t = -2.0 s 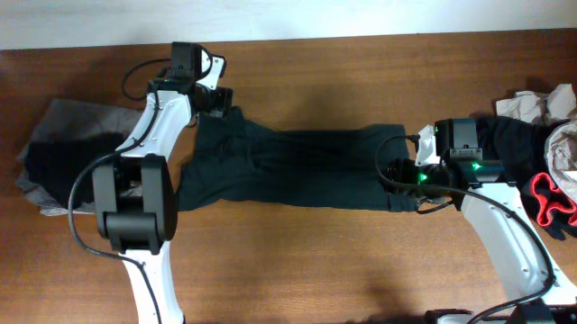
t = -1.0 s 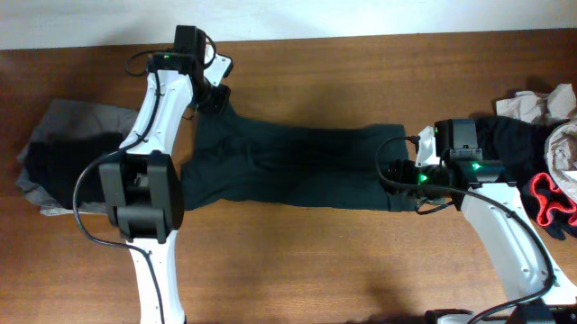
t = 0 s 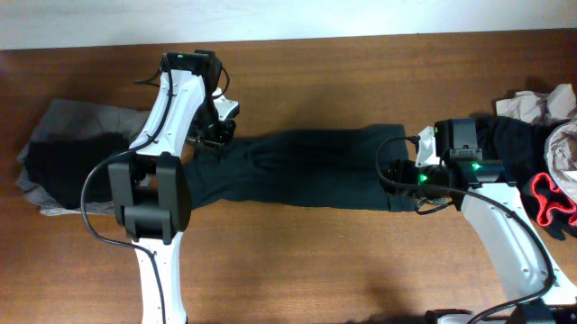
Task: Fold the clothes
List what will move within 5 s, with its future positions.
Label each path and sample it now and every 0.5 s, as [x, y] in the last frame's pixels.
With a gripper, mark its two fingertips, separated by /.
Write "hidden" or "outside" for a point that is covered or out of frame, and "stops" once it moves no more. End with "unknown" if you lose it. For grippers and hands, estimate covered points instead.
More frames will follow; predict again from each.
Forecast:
robot's left gripper: [218, 155]/[221, 156] [214, 168]/[214, 168] [222, 129]/[222, 129] [219, 152]/[219, 152] [214, 144]/[214, 144] [223, 137]/[223, 137] [219, 182]/[219, 182] [221, 179]/[221, 179] stops
robot's right gripper: [382, 180]/[406, 187] [382, 180]/[406, 187] [383, 180]/[408, 187] [385, 184]/[410, 190] [385, 184]/[410, 190] [386, 184]/[410, 191] [385, 175]/[410, 181] [381, 135]/[402, 138] [384, 128]/[404, 133] [381, 131]/[399, 134] [383, 132]/[385, 133]

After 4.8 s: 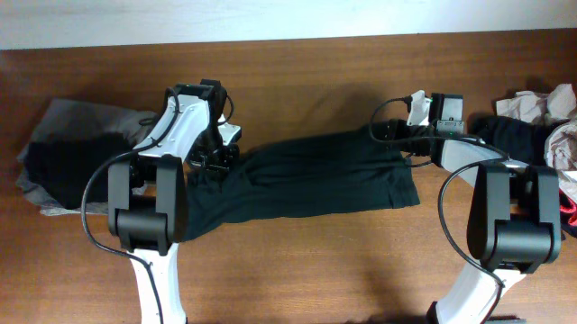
dark green shirt: [298, 180] [298, 180] [296, 185] [295, 189] [295, 191] [295, 191] [295, 191] [293, 191] [317, 186] [333, 183] [319, 185]
robot's left gripper: [223, 179]/[223, 179] [223, 179]/[223, 179] [223, 179]/[223, 179] [221, 184]/[221, 184] [221, 184]/[221, 184] [217, 149]/[220, 149] [209, 110]/[210, 110] [182, 91]/[186, 92] [178, 92]/[183, 94] [177, 92]/[182, 94] [172, 92]/[178, 93]
robot's right gripper: [379, 131]/[391, 134] [386, 136]/[386, 136] [397, 146]/[397, 146] [415, 167]/[415, 167] [405, 163]/[433, 171] [390, 167]/[422, 173] [389, 174]/[414, 180] [387, 183]/[398, 186] [396, 178]/[396, 178] [444, 150]/[444, 150] [336, 155]/[336, 154]

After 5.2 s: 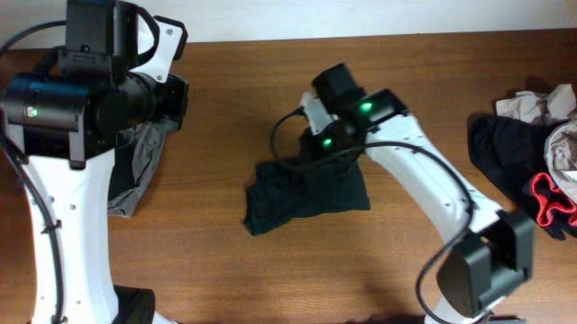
dark green shirt: [308, 187] [302, 190] [303, 188] [303, 187] [303, 187] [296, 190] [296, 190] [311, 189] [326, 188] [331, 187] [320, 186]
robot's left gripper: [168, 92]/[176, 94] [165, 91]/[175, 94] [179, 92]/[195, 97] [267, 143]/[267, 143] [279, 168]/[279, 168] [258, 181]/[258, 181] [256, 175]/[256, 175] [257, 168]/[258, 169] [256, 166]/[258, 167] [255, 169]/[257, 170] [301, 157]/[301, 157]
robot's right gripper: [306, 161]/[306, 161] [267, 186]/[285, 179] [321, 154]/[351, 152] [338, 161]/[338, 161] [321, 174]/[321, 174] [325, 171]/[327, 172] [354, 161]/[370, 168] [325, 175]/[339, 178] [349, 186]/[349, 186] [362, 169]/[362, 169] [343, 169]/[344, 169]

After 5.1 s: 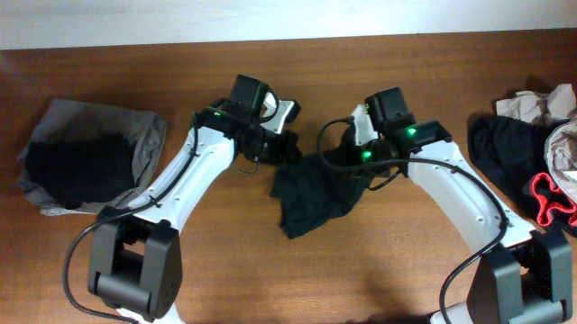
dark green shirt: [318, 186] [302, 190] [307, 189] [312, 189] [307, 192] [304, 193] [292, 197] [278, 202] [273, 203] stops
robot's left gripper: [300, 157]/[300, 157] [273, 157]/[273, 157] [310, 176]/[310, 176] [318, 192]/[318, 192] [321, 194]/[321, 194] [297, 190]/[297, 190] [225, 162]/[226, 162] [213, 160]/[215, 160] [210, 161]/[212, 160] [224, 150]/[228, 150] [270, 152]/[273, 153]
robot's right gripper: [339, 169]/[339, 169] [321, 178]/[322, 178] [350, 171]/[351, 171] [342, 168]/[342, 168] [318, 183]/[319, 183] [321, 181]/[321, 181] [298, 177]/[299, 177] [265, 207]/[276, 205] [249, 215]/[267, 208] [298, 174]/[300, 174] [297, 189]/[297, 189]

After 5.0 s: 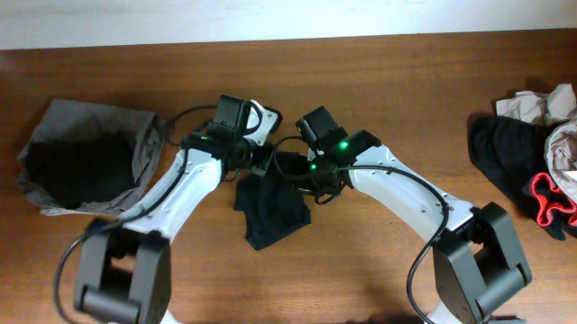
robot's left gripper: [271, 154]/[273, 155] [259, 190]/[259, 190] [254, 172]/[259, 173] [240, 170]/[275, 174] [197, 161]/[217, 155] [221, 217]/[242, 200] [227, 247]/[245, 217] [245, 237]/[266, 210] [249, 234]/[269, 207] [242, 228]/[262, 204] [251, 223]/[272, 207]
robot's right gripper: [297, 189]/[297, 189] [303, 186]/[303, 186] [294, 188]/[323, 184] [334, 167]/[363, 169] [349, 166]/[377, 170] [327, 176]/[346, 176] [303, 180]/[303, 180] [296, 185]/[296, 185] [287, 200]/[287, 200] stops

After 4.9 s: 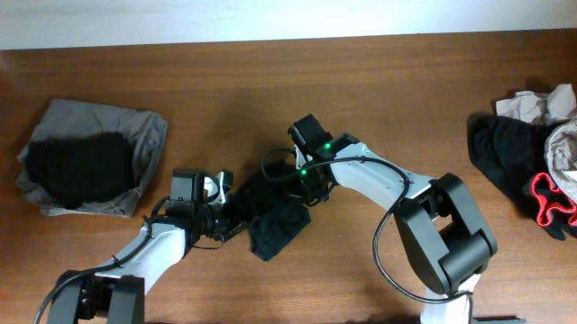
dark green shirt: [271, 210] [271, 210] [271, 210] [271, 209] [273, 206] [272, 199] [182, 144] [137, 153] [92, 163] [66, 169] [69, 170]
robot's left gripper: [250, 223]/[273, 206] [257, 218]/[267, 211] [246, 234]/[266, 215] [255, 226]/[274, 211] [261, 222]/[268, 217] [266, 213]/[268, 212] [187, 164]/[189, 163] [94, 137]/[95, 135] [67, 181]/[67, 178] [76, 192]/[75, 165] [63, 169]/[61, 141]
robot's right gripper: [285, 200]/[285, 200] [285, 200]/[285, 200] [283, 201]/[283, 201] [281, 202]/[281, 202] [280, 202]/[280, 202] [299, 193]/[299, 193] [346, 165]/[346, 165] [348, 169]/[348, 169] stops

